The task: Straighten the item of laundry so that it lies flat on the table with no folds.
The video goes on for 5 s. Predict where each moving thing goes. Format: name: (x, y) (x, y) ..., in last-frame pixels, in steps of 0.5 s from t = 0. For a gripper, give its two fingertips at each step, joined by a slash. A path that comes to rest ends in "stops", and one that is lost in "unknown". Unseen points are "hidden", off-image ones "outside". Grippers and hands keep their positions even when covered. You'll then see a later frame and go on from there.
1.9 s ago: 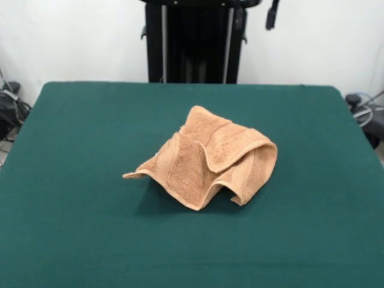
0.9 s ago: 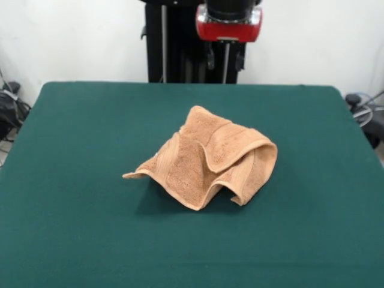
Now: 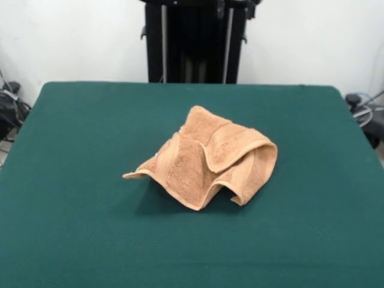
gripper: (249, 21)/(226, 21) (242, 24)/(219, 23) (234, 21)/(213, 20) (233, 40)/(214, 39) (238, 61)/(219, 62) (243, 70)/(225, 71) (241, 80)/(223, 81) (239, 82)/(220, 84) (237, 88)/(218, 90) (236, 108)/(216, 110) (236, 122)/(216, 124)

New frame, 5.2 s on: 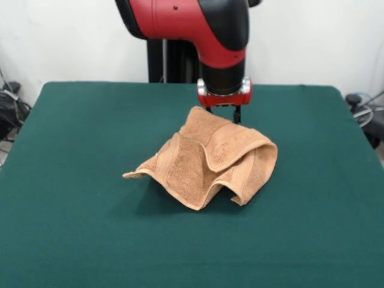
peach towel: (209, 158) (209, 158) (209, 158) (209, 158) (209, 158) (209, 158) (209, 158) (209, 158) (208, 159) (203, 160) (197, 162)
gripper: (236, 125)/(217, 127) (240, 129)/(222, 130) (244, 115)/(224, 117) (243, 94)/(222, 96) (239, 112)/(218, 114) (236, 133)/(213, 135) (238, 146)/(215, 147) (257, 161)/(235, 163) (254, 158)/(232, 160) (237, 167)/(216, 168) (235, 172)/(214, 174)

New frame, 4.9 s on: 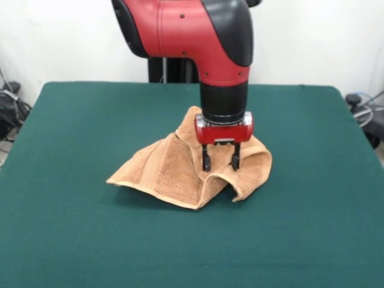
peach towel: (197, 162) (196, 163) (196, 163) (197, 156) (212, 130) (237, 94) (245, 80) (245, 128) (251, 143) stops
gripper: (235, 172)/(214, 174) (226, 173)/(226, 173) (226, 173)/(226, 173) (226, 161)/(226, 161) (239, 93)/(239, 93) (248, 51)/(248, 51) (251, 41)/(251, 42) (262, 40)/(238, 42) (263, 37)/(237, 39) (266, 47)/(241, 50) (273, 73)/(249, 75)

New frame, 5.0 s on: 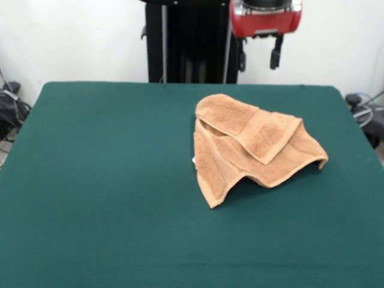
gripper: (272, 71)/(249, 74) (270, 93)/(247, 96) (268, 107)/(246, 110) (263, 117)/(242, 120) (270, 129)/(249, 131) (273, 140)/(254, 142) (268, 145)/(250, 147) (266, 147)/(248, 149) (257, 149)/(257, 149) (257, 149)/(257, 149) (253, 142)/(253, 142)

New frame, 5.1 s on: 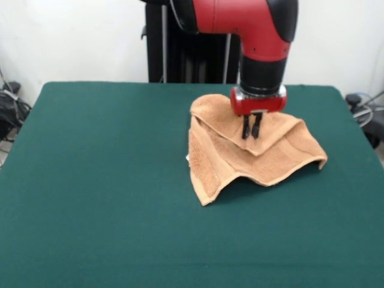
peach towel: (247, 143) (248, 128) (246, 123) (244, 121) (229, 109) (205, 101) (196, 104) (193, 104) (191, 102) (190, 82) (183, 79)
gripper: (253, 141)/(253, 141) (242, 85)/(242, 85) (229, 69)/(229, 69) (228, 67)/(228, 67) (221, 46)/(221, 46) (203, 30)/(203, 30) (194, 32)/(194, 32) (197, 33)/(197, 33) (195, 27)/(195, 27) outside outside

